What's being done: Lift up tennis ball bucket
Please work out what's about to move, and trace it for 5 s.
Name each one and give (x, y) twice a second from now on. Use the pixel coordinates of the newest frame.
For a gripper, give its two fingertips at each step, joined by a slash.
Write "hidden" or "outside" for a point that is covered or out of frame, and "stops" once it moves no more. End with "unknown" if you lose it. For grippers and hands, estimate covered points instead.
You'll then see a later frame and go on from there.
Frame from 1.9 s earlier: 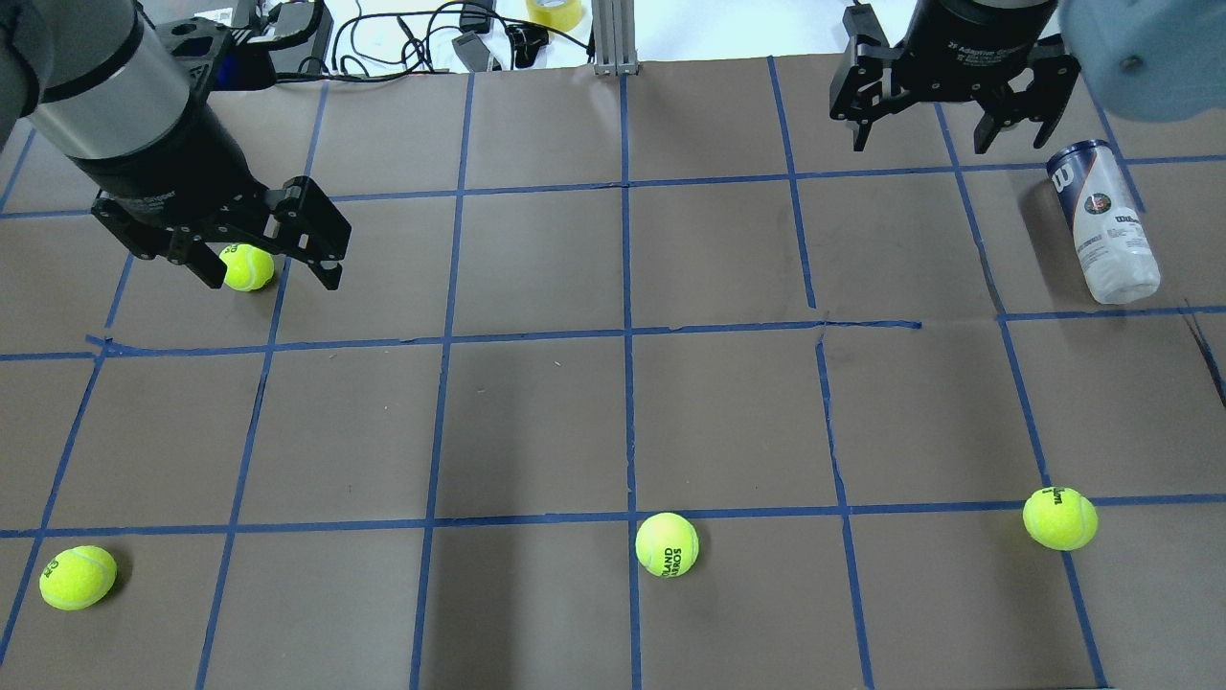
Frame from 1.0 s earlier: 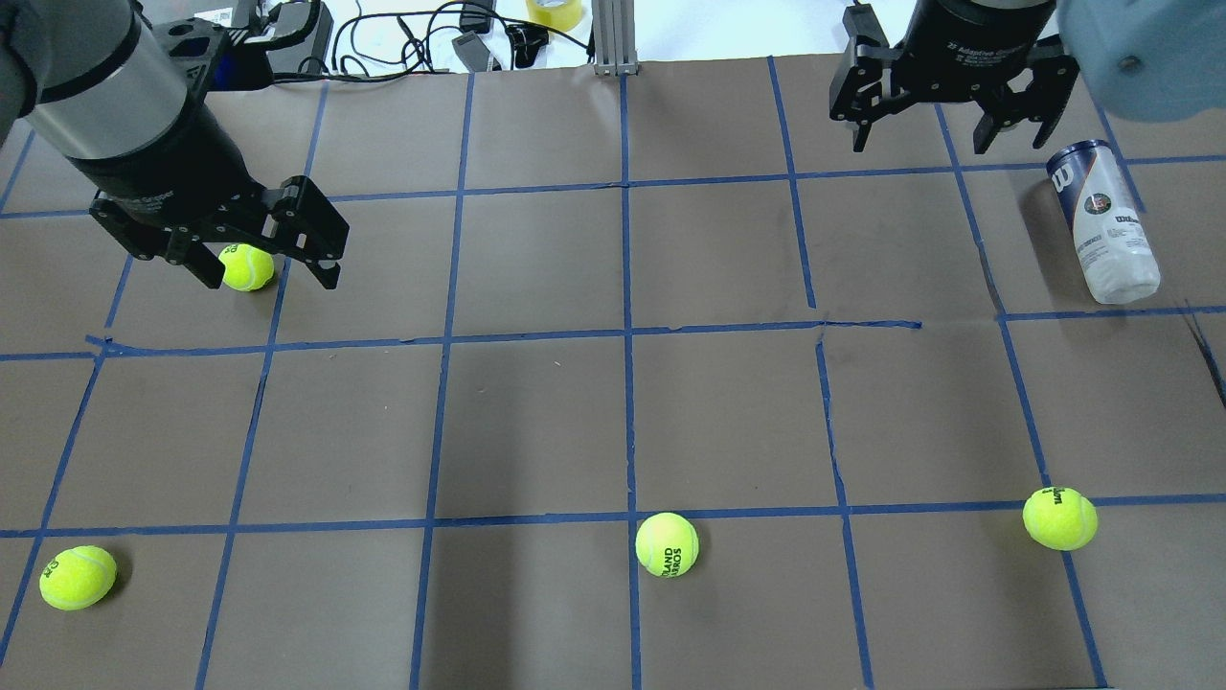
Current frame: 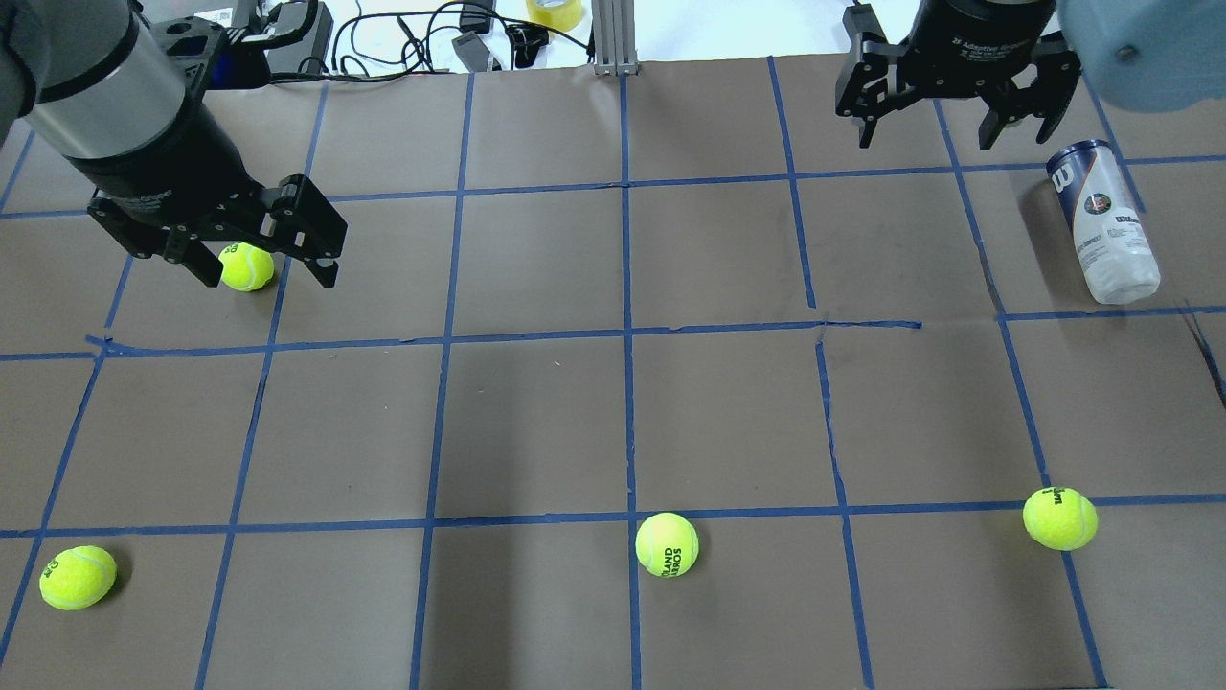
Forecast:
white and navy tennis ball can: (1103, 222) (1103, 222) (1103, 222) (1103, 222) (1104, 222) (1104, 220) (1101, 219) (1099, 220) (1099, 220) (1105, 213) (1067, 176)
robot's right gripper: (868, 139)/(978, 142) (929, 139)/(1034, 146) (1030, 141)/(1122, 143) (1070, 186)/(1147, 183) (1057, 211)/(1127, 208) (1072, 196)/(1145, 192) (1072, 205)/(1143, 200) (1063, 229)/(1130, 223) (1059, 238)/(1121, 232) (1078, 232)/(1118, 228) (1036, 197)/(1068, 190)

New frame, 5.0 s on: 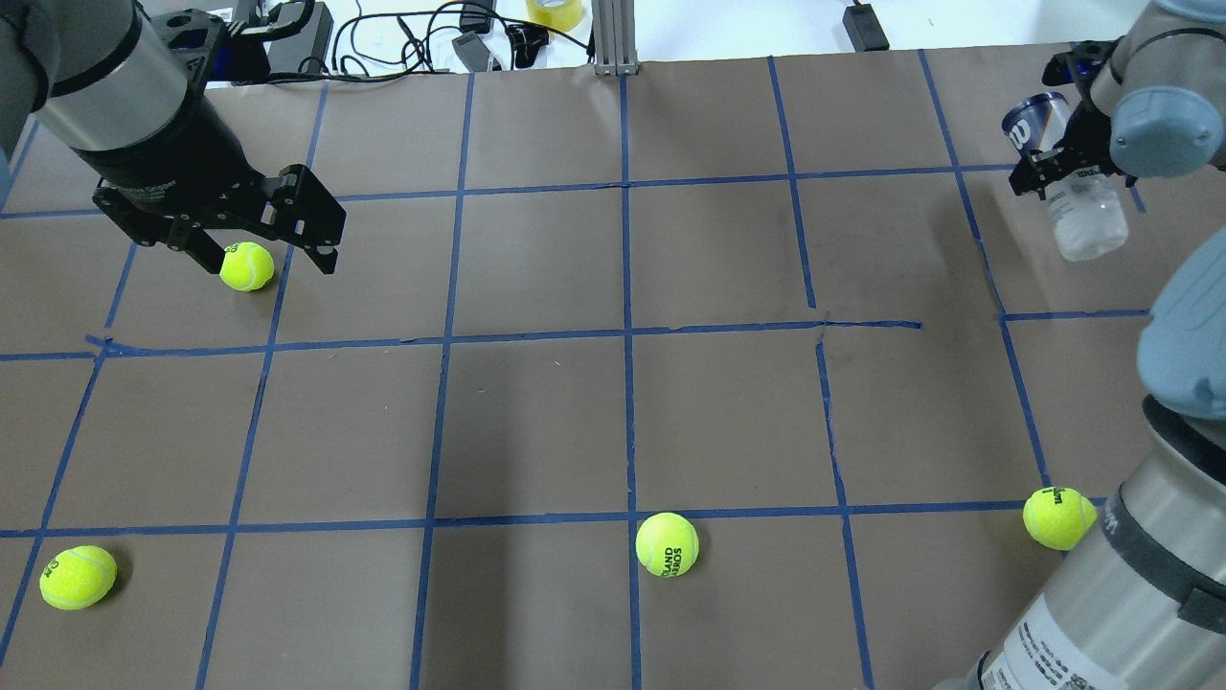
white and navy tennis ball can: (1067, 176) (910, 138) (748, 142) (608, 176) (562, 195) (544, 222) (541, 238) (538, 222) (536, 203) (534, 184) (533, 165)
robot's left gripper: (226, 265)/(329, 264) (206, 264)/(310, 261) (145, 252)/(248, 247) (129, 247)/(231, 245) (122, 247)/(223, 244) (124, 246)/(225, 244) (133, 248)/(232, 244) (137, 249)/(235, 245) (175, 241)/(266, 232) (254, 199)/(328, 180) (325, 167)/(383, 140)
robot's right gripper: (1036, 197)/(1068, 190) (892, 163)/(922, 150) (729, 164)/(756, 143) (600, 204)/(623, 173) (561, 217)/(569, 180) (558, 239)/(552, 201) (554, 261)/(547, 219) (550, 246)/(541, 184) (581, 219)/(583, 148) (678, 179)/(717, 106) (781, 150)/(858, 89)

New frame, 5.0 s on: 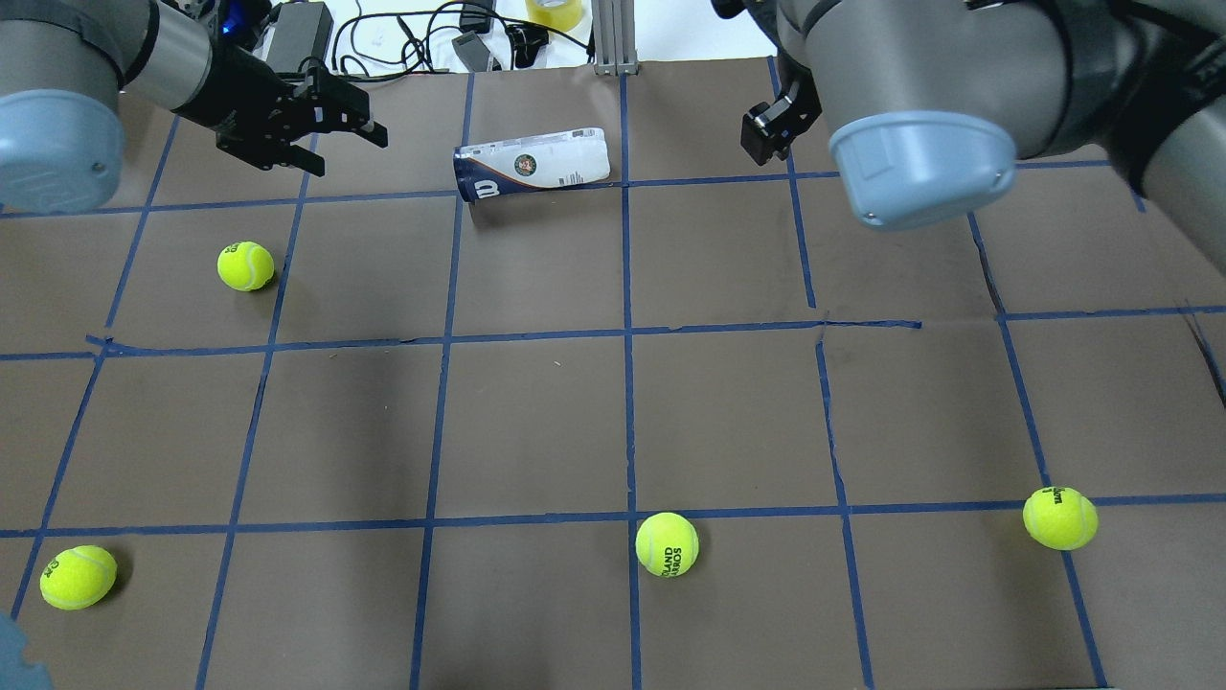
white and navy tennis ball can: (533, 165) (533, 165) (533, 163) (533, 164) (533, 165) (538, 163) (539, 159) (521, 148) (508, 128) (483, 177) (472, 206)
robot's left gripper: (325, 167)/(383, 140) (373, 144)/(418, 114) (403, 140)/(440, 104) (428, 168)/(460, 125) (448, 177)/(477, 133) (467, 178)/(496, 134) (484, 164)/(494, 146) (480, 131)/(482, 127) (478, 87)/(478, 87) (485, 131)/(485, 131) (482, 168)/(482, 168)
robot's right gripper: (781, 150)/(858, 89) (810, 178)/(912, 144) (834, 220)/(948, 219) (842, 170)/(956, 183) (843, 81)/(955, 101) (841, 68)/(951, 87) (839, 70)/(950, 89) stops

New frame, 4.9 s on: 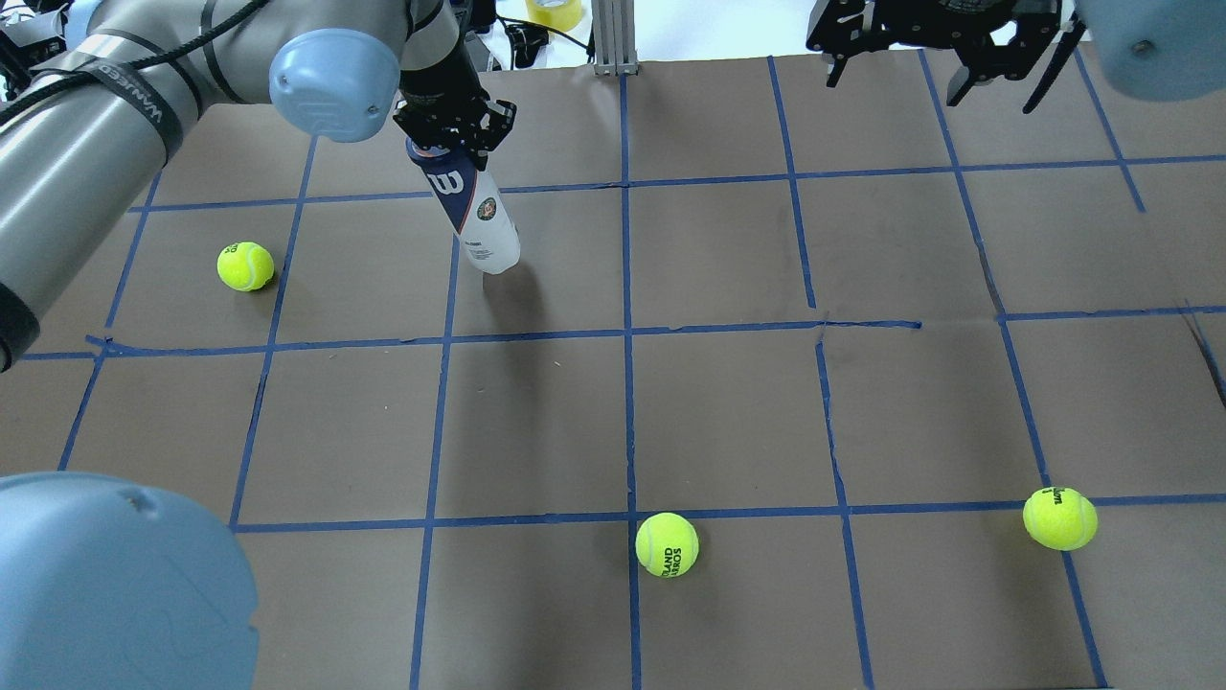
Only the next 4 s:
robot's left gripper: (478, 162)/(478, 162) (492, 176)/(492, 176) (492, 177)/(502, 178) (464, 161)/(517, 170) (400, 130)/(485, 142) (278, 158)/(374, 163) (195, 190)/(297, 187) (202, 220)/(303, 217) (206, 223)/(306, 219)

